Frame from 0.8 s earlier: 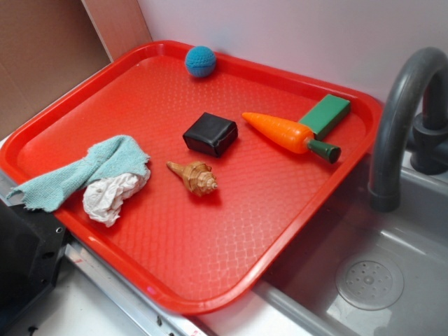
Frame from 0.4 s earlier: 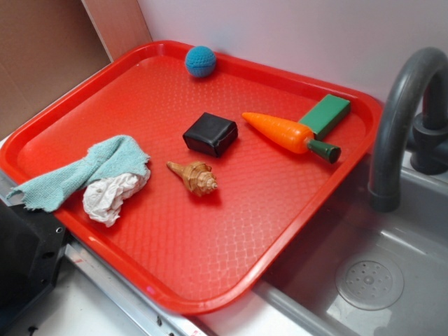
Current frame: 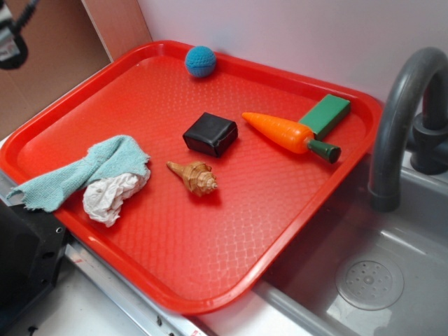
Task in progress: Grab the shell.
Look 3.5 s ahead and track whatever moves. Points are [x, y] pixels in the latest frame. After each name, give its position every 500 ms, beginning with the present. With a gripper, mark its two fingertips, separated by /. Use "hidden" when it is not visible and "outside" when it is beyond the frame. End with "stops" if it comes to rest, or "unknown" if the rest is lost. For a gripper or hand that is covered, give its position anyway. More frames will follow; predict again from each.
tan spiral seashell: [196, 177] [196, 177] [196, 177] [196, 177] [196, 177] [192, 166] [170, 112] [148, 58]
robot's right gripper: [4, 21]/[21, 53] [76, 33]/[55, 84] [161, 71]/[119, 115] [215, 126]/[169, 163] [231, 169]/[187, 203] [230, 174]/[188, 206] [223, 174]/[191, 198] [181, 80]/[160, 110]

